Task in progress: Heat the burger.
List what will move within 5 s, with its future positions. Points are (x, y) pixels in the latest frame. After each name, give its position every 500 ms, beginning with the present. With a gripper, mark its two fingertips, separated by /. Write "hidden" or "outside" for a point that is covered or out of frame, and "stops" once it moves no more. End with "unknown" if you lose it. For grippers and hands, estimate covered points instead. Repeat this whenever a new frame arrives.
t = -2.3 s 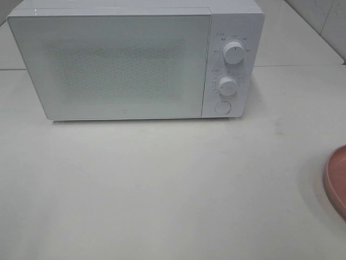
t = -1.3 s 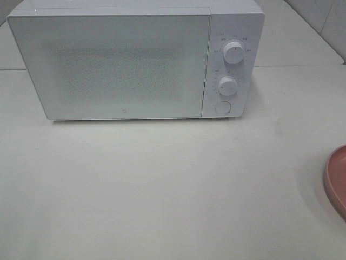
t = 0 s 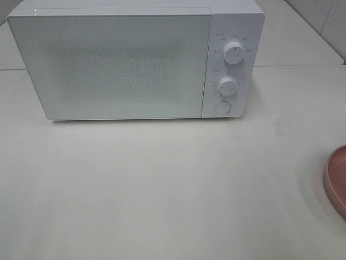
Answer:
black robot gripper: outside outside (335, 71)/(338, 71) (302, 83)/(306, 83) (269, 95)/(273, 95) (234, 98)/(239, 98) (224, 95)/(228, 96) (231, 98)/(233, 97) (238, 104)/(239, 101) (235, 110)/(236, 106) (230, 110)/(230, 106)

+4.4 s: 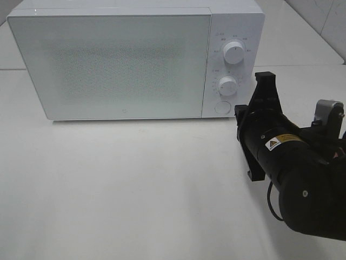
white microwave door: (116, 67) (116, 67) (116, 67) (116, 67) (116, 67) (110, 78) (105, 89) (97, 100) (80, 113) stops
black robot gripper: (236, 110)/(237, 106) (231, 110)/(231, 106) (225, 110)/(225, 107) (225, 109)/(225, 106) (224, 109)/(224, 106) (223, 108)/(223, 105) (222, 108)/(222, 105) (221, 108)/(221, 105) (222, 108)/(222, 105) (222, 109)/(222, 106) (225, 115)/(224, 112)

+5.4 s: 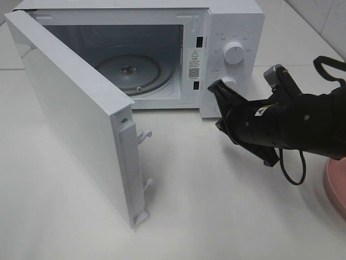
black robot gripper: (217, 126)/(219, 122) (235, 162)/(240, 164) (264, 186)/(269, 187) (292, 186)/(298, 185) (303, 190)/(319, 184) (302, 197)/(335, 182) (307, 201)/(344, 184) (320, 200)/(342, 190) (329, 200)/(338, 195) (335, 199)/(341, 193) (341, 198)/(345, 192)

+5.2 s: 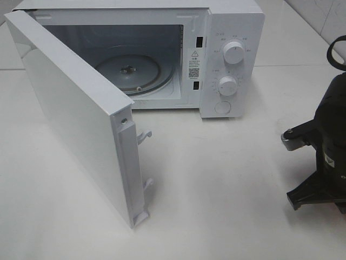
pink plate: hidden hidden hidden (345, 157) (342, 153) (318, 146) (287, 137) (252, 131) (235, 127) (218, 122) (205, 126)
burger: hidden hidden hidden hidden hidden (327, 123) (290, 115) (250, 112) (227, 104) (205, 96) (192, 101)
black robot gripper: (343, 198)/(345, 191) (344, 196)/(345, 189) (344, 194)/(345, 187) (340, 194)/(344, 187) (331, 194)/(333, 186) (315, 187)/(316, 180) (294, 178)/(294, 171) (269, 171)/(269, 163) (259, 162)/(259, 155) (249, 153)/(249, 146) (247, 150)/(248, 143)

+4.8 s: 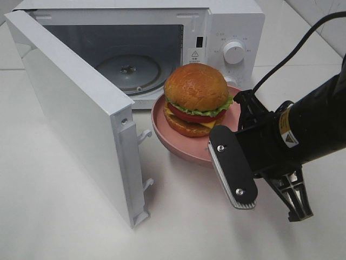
pink plate: (209, 125) (202, 127) (198, 125) (185, 113) (169, 109) (153, 102) (142, 96) (134, 91) (128, 85) (125, 77) (125, 70)
burger: (197, 100) (188, 103) (184, 104) (172, 91) (155, 88) (139, 83) (128, 78) (120, 74) (113, 69) (111, 58) (112, 51)
black robot gripper: (246, 152)/(247, 144) (247, 149)/(249, 141) (246, 145)/(247, 137) (231, 133)/(232, 125) (210, 128)/(212, 121) (190, 119)/(191, 112) (174, 111)/(176, 104) (164, 104)/(166, 98) (154, 98)/(156, 92) (147, 91)/(149, 85) (144, 86)/(145, 80)

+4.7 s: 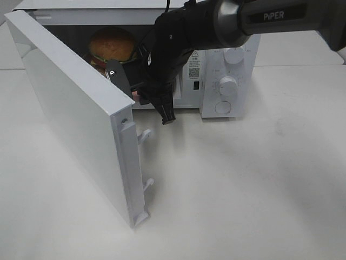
black robot gripper: (145, 87)/(146, 81) (142, 85)/(144, 80) (141, 84)/(142, 79) (140, 86)/(141, 77) (139, 93)/(141, 70) (145, 102)/(148, 61) (156, 111)/(158, 54) (169, 121)/(171, 47) (184, 122)/(198, 43) (213, 140)/(242, 54) (276, 169)/(316, 81)

